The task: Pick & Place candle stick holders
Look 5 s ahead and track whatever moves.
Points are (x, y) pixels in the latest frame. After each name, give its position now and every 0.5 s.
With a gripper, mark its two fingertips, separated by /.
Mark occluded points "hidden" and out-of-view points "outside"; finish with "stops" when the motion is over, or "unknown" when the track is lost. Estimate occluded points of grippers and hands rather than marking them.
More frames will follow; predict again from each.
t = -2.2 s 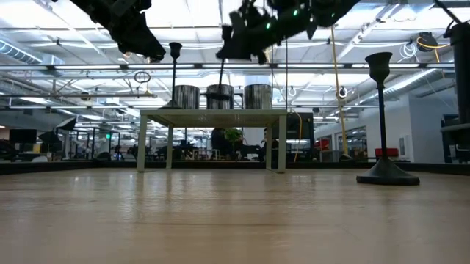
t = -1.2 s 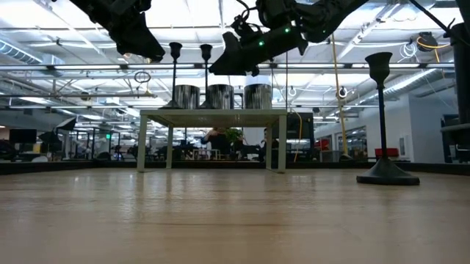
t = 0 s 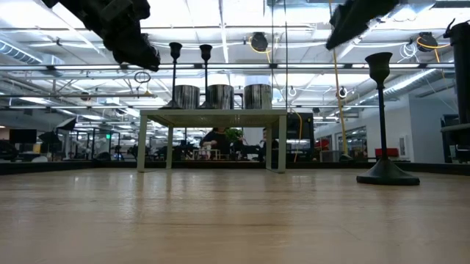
black candlestick holder: (384, 120) (384, 120) (384, 120) (372, 112) (297, 54) (266, 59) (257, 72) (255, 76) stops
robot's left gripper: (159, 69)/(159, 64) (159, 67)/(158, 62) (159, 67)/(158, 62) (159, 67)/(158, 62) (162, 63)/(162, 58) (163, 63)/(162, 58) (163, 62)/(163, 57) (163, 62)/(163, 57) (162, 63)/(162, 59) (162, 62)/(162, 61) (151, 38)/(151, 38)
robot's right gripper: (343, 37)/(332, 48) (363, 53)/(346, 67) (379, 92)/(360, 102) (361, 99)/(360, 100) (297, 31)/(297, 31) (254, 52)/(254, 52) (252, 74)/(253, 75) (250, 72)/(255, 74) (264, 68)/(270, 71) (269, 70)/(274, 74) (301, 56)/(301, 58)

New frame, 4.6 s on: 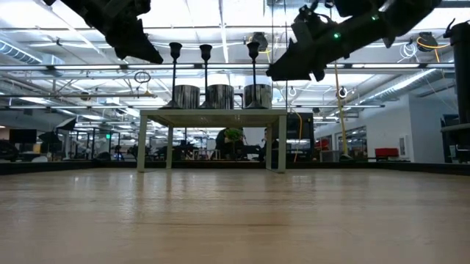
robot's left gripper: (162, 62)/(162, 62) (139, 26)/(139, 26) (107, 26)/(107, 26) (124, 47)/(123, 47) (116, 50)/(115, 50) (108, 65)/(107, 65) stops
robot's right gripper: (272, 71)/(276, 75) (312, 50)/(312, 50) (352, 32)/(352, 32) (361, 52)/(361, 52) (366, 60)/(366, 60) (366, 67)/(366, 67) stops

